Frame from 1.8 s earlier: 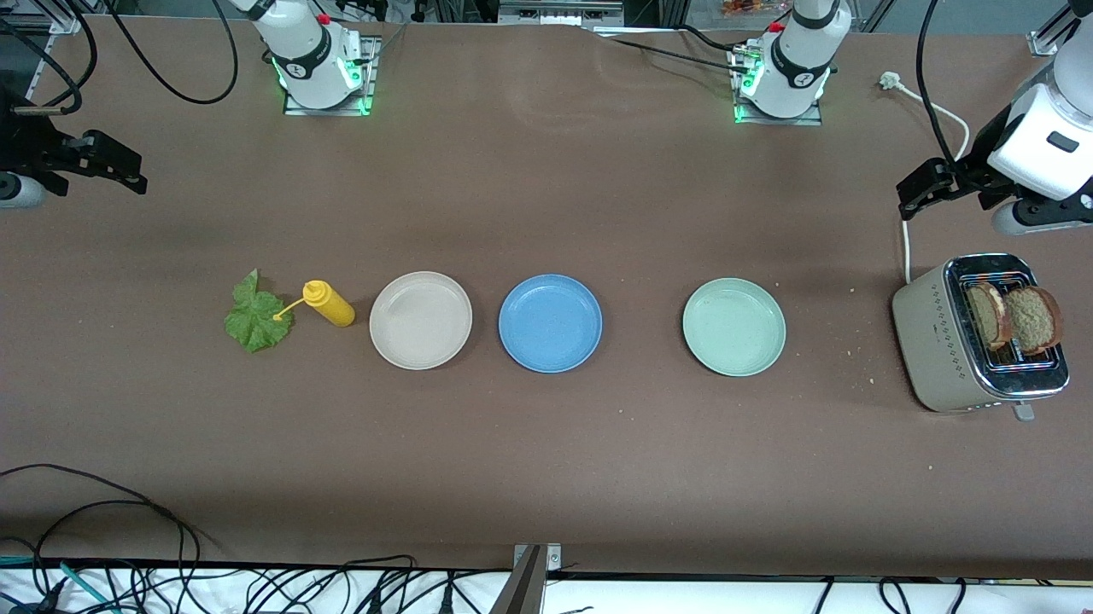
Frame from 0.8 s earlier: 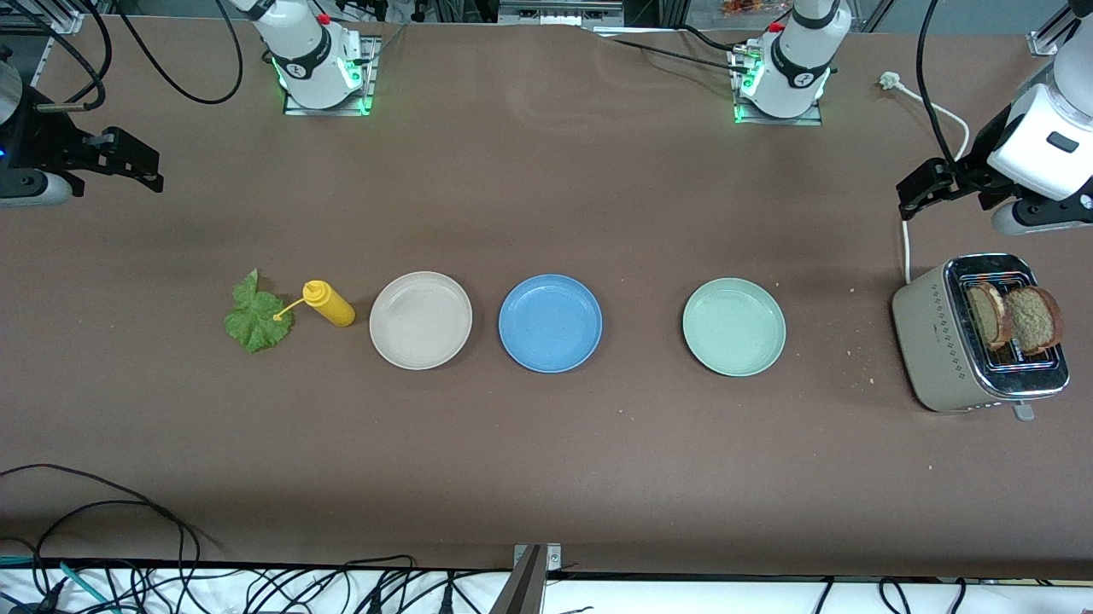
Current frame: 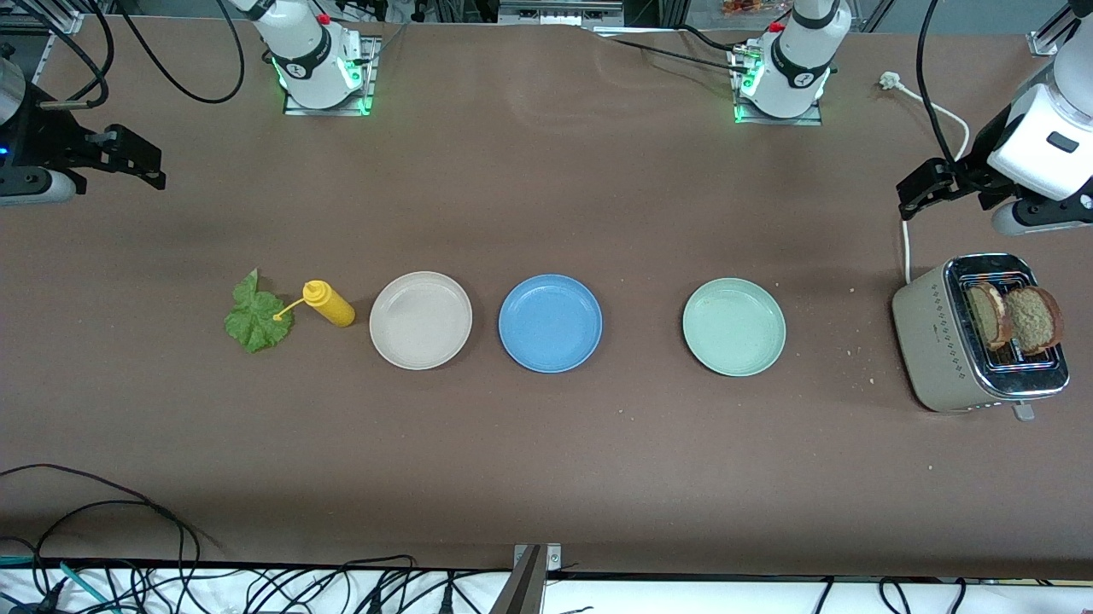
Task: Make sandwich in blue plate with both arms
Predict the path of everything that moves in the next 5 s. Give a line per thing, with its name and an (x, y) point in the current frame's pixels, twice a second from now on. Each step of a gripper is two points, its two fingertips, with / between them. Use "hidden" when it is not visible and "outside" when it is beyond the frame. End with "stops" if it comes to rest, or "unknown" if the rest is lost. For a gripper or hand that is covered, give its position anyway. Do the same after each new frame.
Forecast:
robot's left gripper: (905, 211)/(979, 202) (905, 211)/(979, 202) (908, 212)/(982, 202) (924, 218)/(996, 206) (961, 261)/(1026, 247) (972, 289)/(1032, 275) (970, 311)/(1027, 296) (968, 313)/(1021, 300) (974, 310)/(1006, 302) (990, 306)/(994, 305) (1007, 309)/(1011, 308)

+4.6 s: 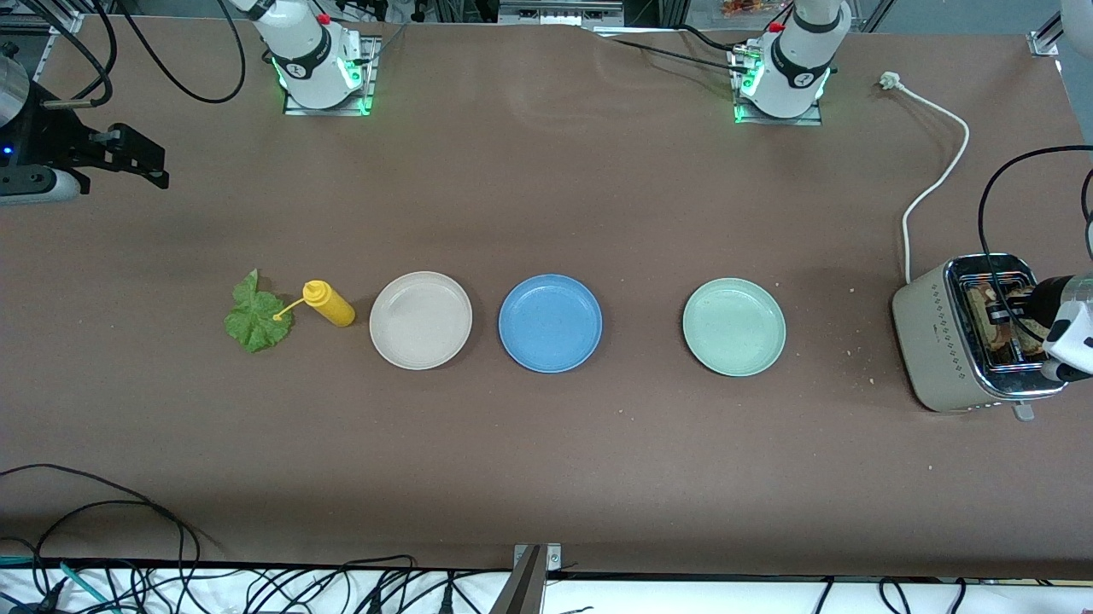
brown bread slice: (984, 316) (1004, 318) (1026, 307) (1018, 309) (902, 310) (778, 312) (696, 313) (624, 313) (551, 314) (533, 317) (534, 321)
robot's left gripper: (990, 306)/(994, 305) (1017, 306)/(1022, 305) (1049, 279)/(1054, 278) (1044, 281)/(1049, 280) (964, 292)/(969, 292) (803, 288)/(807, 288) (650, 266)/(653, 266) (584, 277)/(587, 277) (550, 292)/(553, 292) (539, 293)/(542, 293) (548, 301)/(551, 301)

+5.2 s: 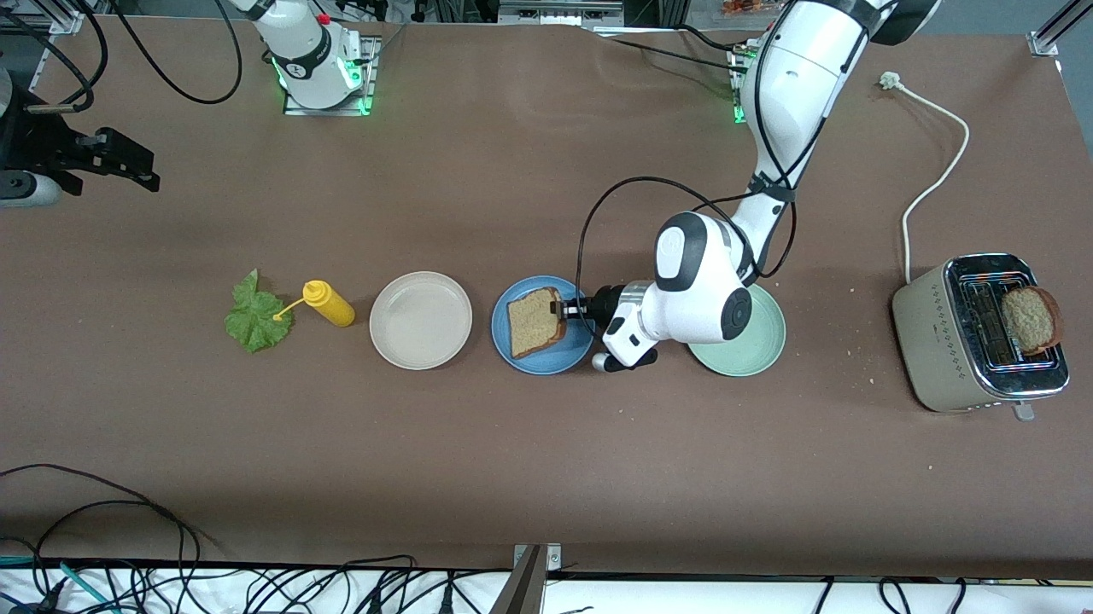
green lettuce leaf: (256, 317) (256, 317) (256, 317) (256, 317) (256, 317) (256, 317) (249, 315) (239, 312) (228, 309) (238, 289) (339, 273)
robot's left gripper: (551, 305)/(557, 304) (563, 321)/(593, 319) (625, 356)/(665, 359) (757, 339)/(809, 346) (865, 250)/(934, 259) (904, 210)/(981, 216) (920, 199)/(994, 202) (915, 188)/(985, 191) stops
robot's right gripper: (82, 188)/(153, 185) (82, 188)/(153, 185) (82, 188)/(154, 185) (114, 219)/(178, 216) (181, 287)/(231, 283) (207, 306)/(252, 303) (226, 306)/(265, 304) (242, 305)/(251, 304) (231, 307)/(237, 306) (225, 284)/(230, 284) (321, 262)/(325, 261)

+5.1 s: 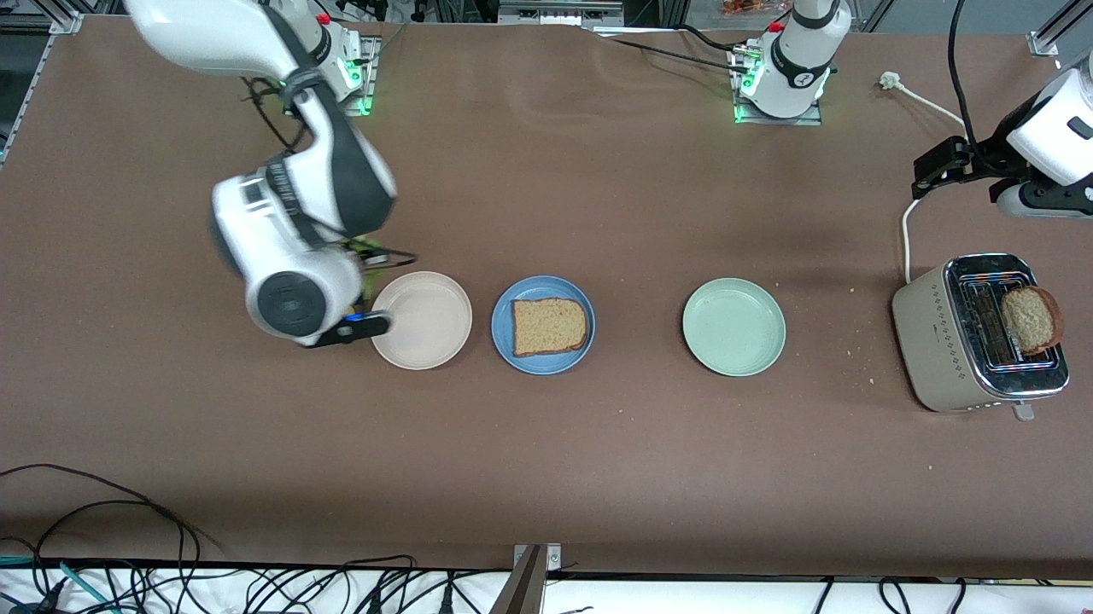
green lettuce leaf: (359, 271) (481, 279) (526, 301) (539, 314) stops
robot's right gripper: (344, 258)/(348, 258) (458, 267)/(462, 266) (513, 291)/(517, 290) (527, 309)/(531, 307) (511, 320)/(545, 306) (443, 325)/(490, 305) (304, 290)/(359, 269) (167, 257)/(212, 226) (183, 274)/(209, 233) (228, 302)/(238, 256) (273, 312)/(277, 265)

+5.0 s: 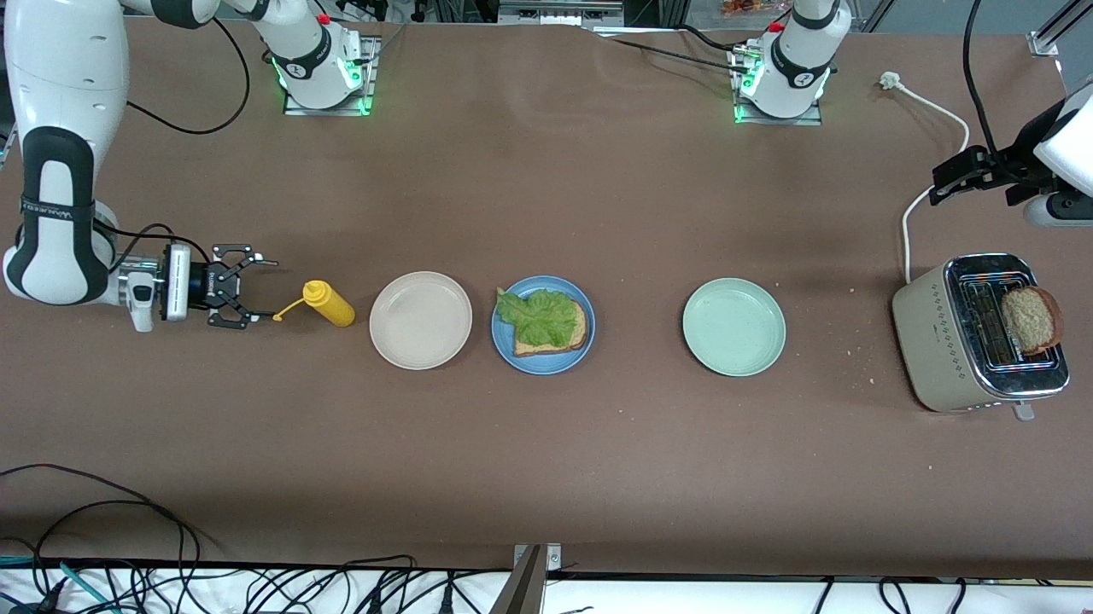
yellow mustard bottle: (328, 304) (328, 304) (328, 304) (329, 309) (335, 318) (355, 326) (403, 314) (411, 296) (436, 284) (442, 278) (425, 280)
robot's right gripper: (272, 311)/(276, 265) (301, 321)/(305, 275) (332, 321)/(334, 277) (339, 313)/(340, 300) (345, 321)/(345, 312) (362, 322)/(362, 314) (400, 316)/(401, 311) (435, 303)/(435, 299) (446, 294)/(446, 290) (453, 291)/(453, 287) (427, 291)/(428, 287)

